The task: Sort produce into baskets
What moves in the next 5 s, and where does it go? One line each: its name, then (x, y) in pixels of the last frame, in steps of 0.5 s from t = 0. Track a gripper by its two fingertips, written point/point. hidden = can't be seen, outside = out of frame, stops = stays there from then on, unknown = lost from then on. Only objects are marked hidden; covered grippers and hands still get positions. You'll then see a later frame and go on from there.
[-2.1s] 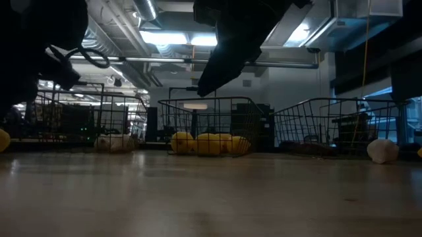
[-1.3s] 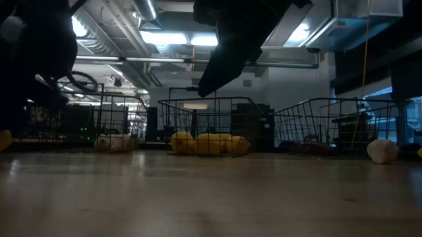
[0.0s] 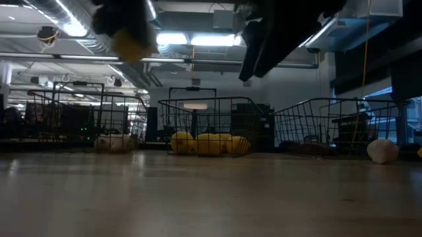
yellow lemon: (131, 45) (187, 49) (192, 73) (197, 97) (200, 122) (197, 143) stops
robot's left gripper: (138, 62)/(145, 51) (191, 57)/(200, 51) (208, 81)/(217, 78) (204, 112)/(214, 112) (201, 120)/(212, 120) (201, 115)/(216, 114) (205, 60)/(220, 54) (185, 59)/(199, 53) (178, 64)/(194, 55) (179, 60)/(196, 52) (179, 60)/(196, 52)
robot's right gripper: (256, 76)/(243, 82) (280, 81)/(263, 85) (291, 98)/(276, 99) (285, 97)/(272, 97) (282, 96)/(269, 96) (281, 96)/(268, 95) (262, 82)/(253, 86) (225, 45)/(224, 60) (330, 48)/(305, 62) outside outside

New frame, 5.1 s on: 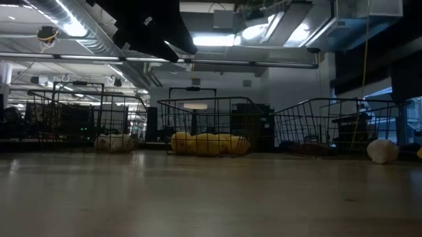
dark red sweet potato: hidden hidden hidden (418, 149) (394, 108) (341, 71) (322, 79) (319, 110) (318, 129) (317, 140) (316, 149)
robot's right gripper: outside outside outside outside outside/(402, 122) (332, 73)/(325, 72) (308, 75)/(310, 75) (313, 113)/(318, 113) (313, 138)/(318, 138) (314, 146)/(319, 144) (313, 139)/(321, 137)

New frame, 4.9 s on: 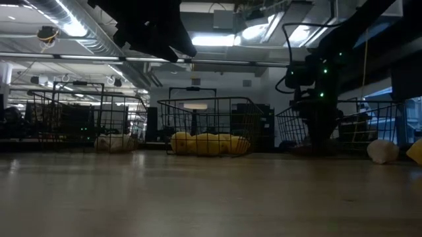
robot's right gripper: (314, 146)/(322, 143) (310, 103)/(318, 104) (333, 75)/(336, 82) (364, 41)/(353, 60) outside/(405, 36) outside outside outside outside outside outside

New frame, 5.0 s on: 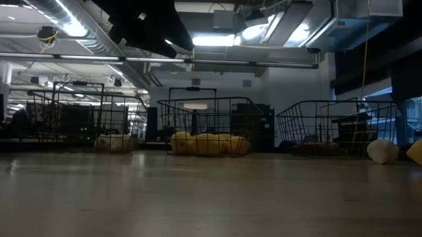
white garlic bulb: hidden hidden (368, 77) (297, 57) (277, 50) (233, 18) (220, 7) (219, 7) (219, 8) (200, 27) (137, 20)
robot's left gripper: (177, 56)/(193, 48) (176, 57)/(194, 47) (179, 65)/(193, 49) (202, 39)/(212, 16) (210, 62)/(212, 20) (225, 37)/outside (226, 28)/outside (226, 18)/outside (226, 18)/outside (209, 36)/(210, 17) (148, 30)/(150, 17)
robot's right gripper: outside outside (369, 83)/(354, 89) (292, 62)/(284, 65) (273, 55)/(266, 58) (226, 25)/(224, 26) (214, 8)/(213, 10) (212, 5)/(212, 7) outside/(213, 8) outside/(275, 1) (301, 88)/(295, 93)

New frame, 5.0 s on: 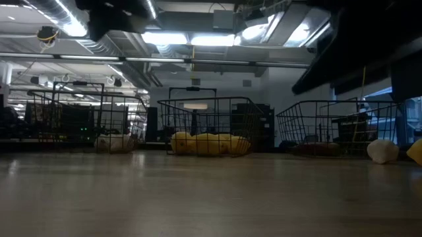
white garlic bulb: (137, 20) (120, 60) (105, 96) (102, 116) (95, 131) (89, 144) stops
robot's left gripper: (148, 30)/(150, 17) (103, 73)/(110, 71) (110, 103)/(117, 103) (104, 117)/(111, 119) (98, 130)/(104, 133) (97, 127)/(106, 132) (122, 92)/(131, 90) (160, 48)/(163, 35) (174, 68)/(175, 56) (186, 76)/(188, 64) (190, 71)/(192, 57)
robot's right gripper: (301, 88)/(295, 93) (291, 95)/(290, 102) (290, 94)/(289, 101) (290, 94)/(289, 101) (290, 94)/(289, 101) (290, 94)/(289, 101) (290, 95)/(289, 101) (299, 76)/(297, 85) (382, 72)/(357, 95) outside outside

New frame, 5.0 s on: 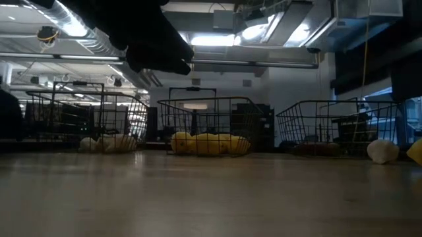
yellow lemon: hidden hidden hidden (404, 93) (322, 62) (280, 27) (262, 11) (256, 3) (250, 4) (223, 14) (202, 38)
robot's left gripper: (190, 71)/(192, 57) (190, 71)/(192, 58) (190, 71)/(192, 58) (190, 72)/(194, 56) (201, 76)/(211, 51) (242, 46)/(250, 4) (253, 25)/outside (262, 3)/outside (262, 3)/outside (229, 14)/outside (205, 44)/(212, 33)
robot's right gripper: outside outside outside outside/(411, 123) (319, 77)/(315, 87) (267, 33)/(267, 52) (247, 20)/(248, 40) (241, 3)/(242, 27) outside/(242, 32) (248, 12)/(248, 50) (248, 14)/(249, 52)

